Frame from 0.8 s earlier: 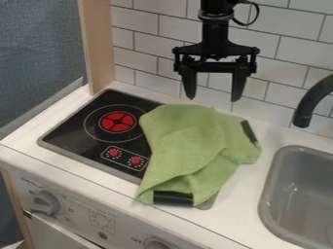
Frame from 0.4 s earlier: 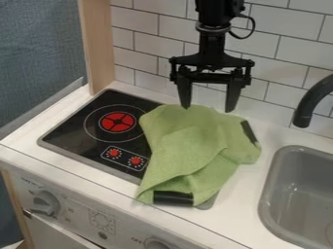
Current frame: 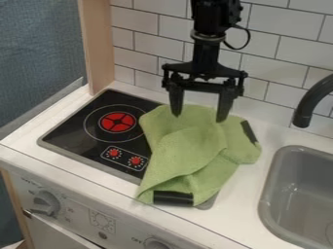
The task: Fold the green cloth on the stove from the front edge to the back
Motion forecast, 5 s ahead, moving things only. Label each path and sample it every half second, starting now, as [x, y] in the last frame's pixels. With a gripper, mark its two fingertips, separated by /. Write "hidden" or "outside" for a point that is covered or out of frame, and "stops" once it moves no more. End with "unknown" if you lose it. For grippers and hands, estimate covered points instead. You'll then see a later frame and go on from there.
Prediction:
green cloth: [194, 151] [194, 151] [194, 151] [194, 151] [194, 151] [194, 152] [195, 152] [195, 152] [194, 149] [198, 139] [199, 132]
black robot gripper: [176, 116]/[220, 122] [172, 126]/[218, 139] [166, 147]/[209, 167] [171, 169]/[212, 195] [176, 188]/[214, 213] [179, 199]/[207, 218] [188, 207]/[203, 215] [191, 210]/[200, 215] [192, 202]/[201, 204] [202, 157]/[210, 158] [206, 123]/[214, 124]

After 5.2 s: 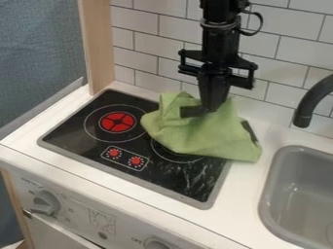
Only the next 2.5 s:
black robot gripper: [208, 110]/[214, 111] [200, 113]/[207, 113] [193, 119]/[203, 119] [185, 122]/[201, 123] [174, 109]/[210, 119] [175, 88]/[214, 97]

